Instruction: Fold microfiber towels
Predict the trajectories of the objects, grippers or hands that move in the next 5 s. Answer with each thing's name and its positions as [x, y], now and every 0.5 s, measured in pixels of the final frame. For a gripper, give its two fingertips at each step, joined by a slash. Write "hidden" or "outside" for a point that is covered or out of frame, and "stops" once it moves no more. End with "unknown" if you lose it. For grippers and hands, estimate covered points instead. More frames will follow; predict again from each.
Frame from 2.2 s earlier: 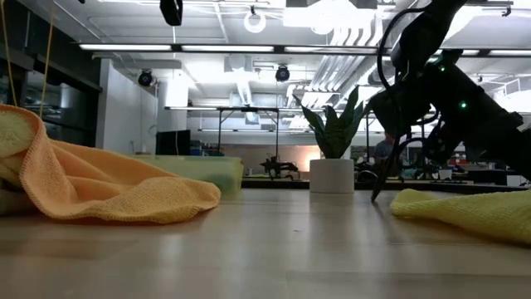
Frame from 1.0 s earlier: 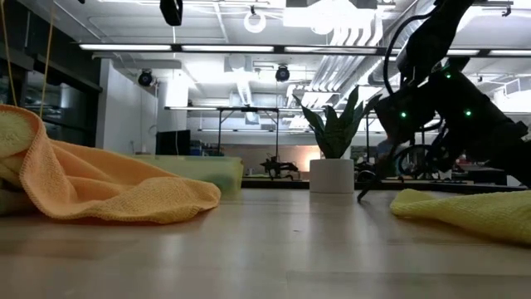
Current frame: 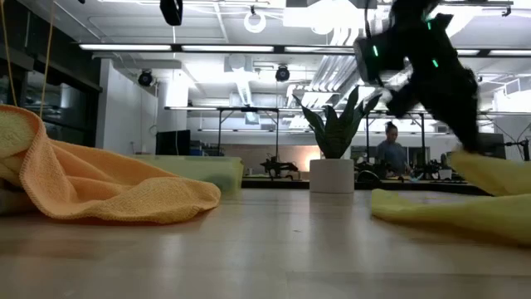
yellow microfiber towel: [480, 203] [438, 193] [401, 185] [384, 183] [379, 184] [374, 186] [369, 188] [369, 188] [367, 187] [357, 185] [310, 140]
robot's left gripper: outside [239, 10]/[239, 7] [282, 82]/[291, 67] [288, 83]/[298, 66] [288, 83]/[297, 72] [277, 102]/[278, 102] [269, 109]/[270, 109] [270, 108]/[270, 108] [269, 109]/[269, 109] [257, 103]/[257, 103] [240, 39]/[240, 39]
robot's right gripper: [471, 151]/[471, 151] [350, 89]/[350, 89] [304, 92]/[304, 92] [291, 81]/[291, 81] [289, 79]/[289, 79] [315, 90]/[317, 92] [351, 155]/[360, 160] [342, 184]/[351, 185] [339, 192]/[345, 193] [337, 160]/[337, 160] [363, 68]/[363, 68]

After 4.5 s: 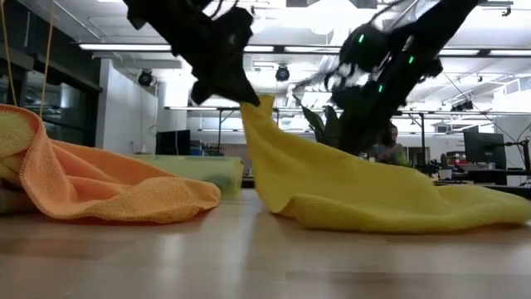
yellow microfiber towel: [357, 185] [310, 140] [294, 105] [316, 100] [323, 112] [319, 102] [336, 112] [362, 133] [383, 156] [384, 168] [374, 173]
robot's left gripper: [257, 103]/[257, 103] [240, 39]/[240, 39] [245, 2]/[245, 2] [267, 7]/[267, 7] [279, 24]/[279, 24] [278, 8]/[278, 8] [302, 26]/[302, 26] [320, 38]/[320, 38] [325, 85]/[325, 85] [318, 108]/[318, 108] [285, 118]/[285, 118]
robot's right gripper: [337, 160]/[337, 160] [363, 68]/[363, 68] [376, 26]/[376, 26] [397, 6]/[397, 6] [400, 19]/[400, 19] [401, 11]/[401, 11] [411, 19]/[411, 19] [449, 41]/[449, 41] [528, 91]/[528, 91] outside [489, 89]/[489, 89]

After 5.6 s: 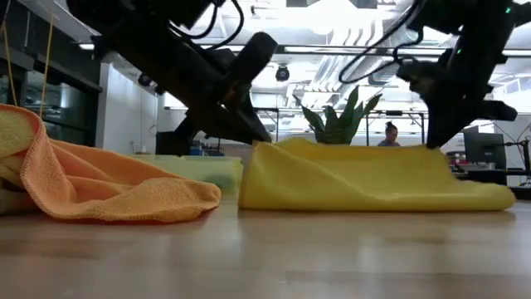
yellow microfiber towel: [362, 179] [352, 180] [352, 184] [353, 188] [353, 190] [354, 192] [355, 192] [355, 192] [359, 192] [376, 192] [383, 193]
robot's left gripper: [270, 142]/[270, 142] [259, 149]/[259, 149] [255, 160]/[255, 160] [260, 161]/[260, 161] [261, 164]/[263, 164] [260, 161]/[269, 159] [252, 111]/[264, 107] [252, 87]/[257, 68] [251, 90]/[257, 72] [252, 90]/[258, 73] [290, 139]/[298, 134]
robot's right gripper: [431, 150]/[431, 150] [418, 157]/[418, 157] [414, 170]/[414, 170] [410, 168]/[410, 169] [402, 168]/[407, 169] [395, 165]/[413, 170] [382, 140]/[396, 145] [414, 166]/[421, 171] [410, 197]/[411, 197] [433, 194]/[433, 194] [408, 160]/[408, 160]

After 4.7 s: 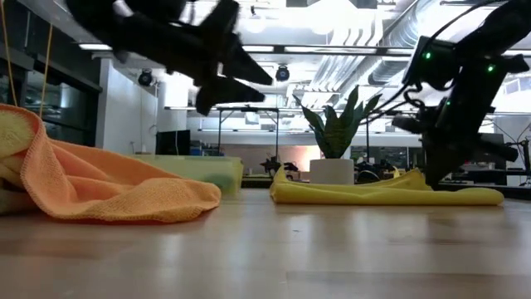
robot's left gripper: [266, 100]/[274, 86] [285, 163]/[289, 162] [289, 166]/[289, 166] [274, 178]/[274, 178] [290, 91]/[290, 91] [286, 43]/[286, 43] [281, 53]/[281, 53] [279, 61]/[279, 61] [279, 63]/[279, 63] [287, 126]/[289, 121] [296, 166]/[294, 172]
robot's right gripper: [428, 184]/[428, 184] [398, 153]/[398, 153] [403, 180]/[403, 180] [412, 188]/[412, 188] [391, 147]/[391, 147] [426, 133]/[426, 133] [436, 136]/[442, 139] [424, 130]/[434, 137] stops

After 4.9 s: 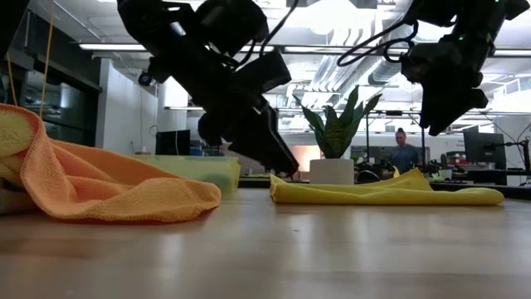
yellow microfiber towel: [383, 193] [383, 193] [383, 193] [383, 193] [383, 193] [383, 193] [382, 192] [373, 186] [364, 182] [354, 178] [355, 182]
robot's left gripper: [296, 167]/[294, 171] [295, 187]/[288, 198] [289, 191]/[286, 197] [283, 199]/[283, 199] [282, 199]/[282, 199] [282, 199]/[282, 199] [281, 199]/[281, 199] [258, 191]/[258, 191] [262, 150]/[262, 150] [261, 161]/[261, 161] [261, 169]/[261, 169]
robot's right gripper: [423, 129]/[431, 136] [424, 134]/[433, 140] [450, 143]/[463, 148] [486, 186]/[508, 190] [486, 193]/[512, 199] [485, 202]/[504, 207] [486, 201]/[490, 202] [504, 179]/[504, 179] [466, 158]/[466, 158] [440, 161]/[440, 161] [434, 168]/[434, 168]

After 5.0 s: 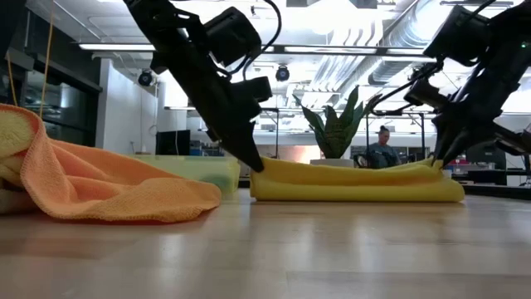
robot's left gripper: [261, 169]/[261, 169] [262, 181]/[262, 181] [264, 177]/[265, 179] [262, 174]/[265, 176] [258, 158]/[264, 166] [274, 74]/[279, 62] [268, 4]/[268, 2] [267, 10]/[267, 10] [264, 27]/[264, 27] [264, 29]/[264, 29] [263, 34]/[263, 34]
robot's right gripper: [434, 168]/[434, 168] [432, 170]/[432, 170] [418, 163]/[434, 172] [402, 135]/[417, 148] [402, 132]/[417, 146] [377, 115]/[379, 120] [354, 150]/[354, 150] [348, 184]/[348, 184] [357, 168]/[357, 168] [427, 145]/[432, 148] [422, 183]/[442, 188]

